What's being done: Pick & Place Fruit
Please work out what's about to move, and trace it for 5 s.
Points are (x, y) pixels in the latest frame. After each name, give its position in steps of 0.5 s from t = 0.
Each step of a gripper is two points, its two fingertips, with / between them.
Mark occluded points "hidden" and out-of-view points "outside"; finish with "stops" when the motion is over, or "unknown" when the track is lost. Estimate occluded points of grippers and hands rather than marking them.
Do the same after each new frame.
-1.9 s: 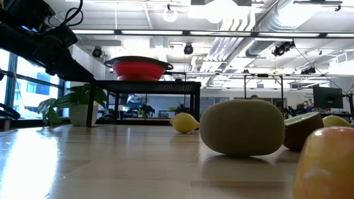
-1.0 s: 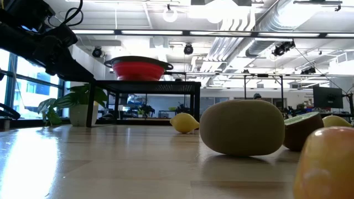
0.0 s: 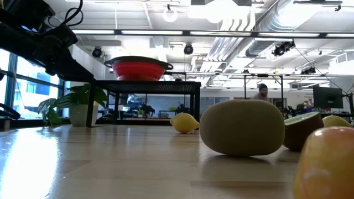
small red fruit: hidden hidden (259, 61) (199, 32) (181, 23) (176, 14) (159, 18) (153, 39) hidden hidden hidden
robot's left gripper: (95, 81)/(93, 77) (95, 81)/(93, 77) (95, 81)/(93, 77) (95, 81)/(93, 77) (97, 78)/(97, 74) (98, 66)/(103, 63) stops
robot's right gripper: outside outside (283, 70)/(282, 80) (181, 32)/(189, 40) (173, 17)/(182, 23) (169, 13)/(177, 21) (150, 7)/(159, 14) (146, 37)/(155, 40) (148, 48)/(157, 51) (146, 56)/(154, 58) (145, 54)/(154, 55)

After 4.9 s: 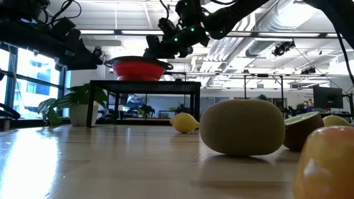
robot's right gripper: (145, 55)/(153, 55) (148, 53)/(160, 52) (176, 32)/(181, 32) (196, 29)/(196, 31) (246, 53)/(246, 53) (281, 66)/(281, 66) (333, 89)/(333, 89) (324, 94)/(324, 94) (333, 98)/(334, 97) (324, 104)/(337, 98) (331, 116)/(342, 110)

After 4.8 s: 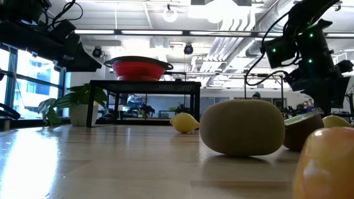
yellow lemon: (334, 126) (334, 126) (334, 126) (334, 126) (335, 126) (330, 126) (311, 124) (278, 121) (218, 70) (204, 45) (197, 33)
robot's right gripper: (334, 112)/(345, 105) (325, 117)/(339, 112) (334, 128)/(344, 120) (333, 133)/(340, 125) (337, 132)/(342, 126) (332, 134)/(338, 130) (304, 130)/(312, 131) (257, 115)/(264, 123) (216, 70)/(218, 84) (199, 34)/(197, 49) (189, 23)/(188, 35)

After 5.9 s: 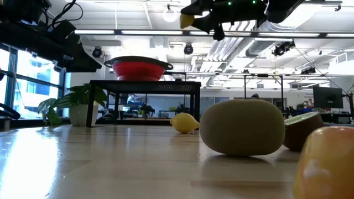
yellow lemon: (187, 19) (163, 26) (148, 31) hidden hidden hidden hidden hidden hidden hidden hidden
robot's right gripper: (182, 11)/(186, 20) (157, 15)/(163, 23) (140, 31)/(148, 35) (150, 50)/(158, 52) (149, 54)/(156, 56) (147, 53)/(156, 55) (151, 29)/(158, 31) stops

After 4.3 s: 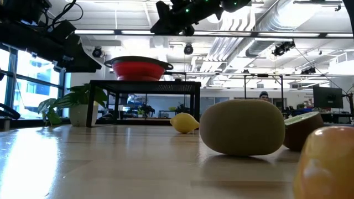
robot's left gripper: (96, 71)/(101, 68) (96, 71)/(101, 68) (96, 71)/(101, 68) (96, 71)/(101, 68) (96, 71)/(101, 68) (96, 71)/(101, 68) (96, 71)/(101, 68) (96, 71)/(101, 68) (94, 76)/(99, 74) (92, 80)/(96, 78) (92, 80)/(96, 78)
robot's right gripper: (152, 30)/(155, 31) (152, 30)/(155, 31) (148, 27)/(152, 29) (148, 30)/(151, 32) (150, 32)/(153, 33) (169, 36)/(172, 38) (173, 47)/(175, 49) (177, 59)/(179, 62) (180, 81)/(184, 85) (180, 113)/(184, 111) (178, 129)/(183, 125)

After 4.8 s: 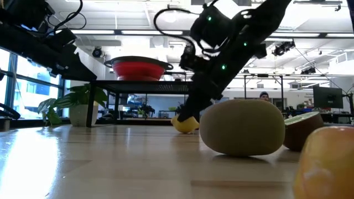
yellow lemon: (184, 123) (185, 123) (186, 123) (181, 103) (174, 63) (170, 9) (173, 11) (162, 8) (150, 20) (148, 40) hidden
robot's right gripper: (178, 119)/(183, 117) (178, 130)/(183, 126) (178, 129)/(182, 127) (178, 129)/(181, 127) (162, 58)/(166, 64) (160, 1)/(167, 7) (164, 8)/(173, 13) outside/(168, 2) (141, 17)/(150, 21) (140, 36)/(148, 39) (142, 54)/(150, 56)

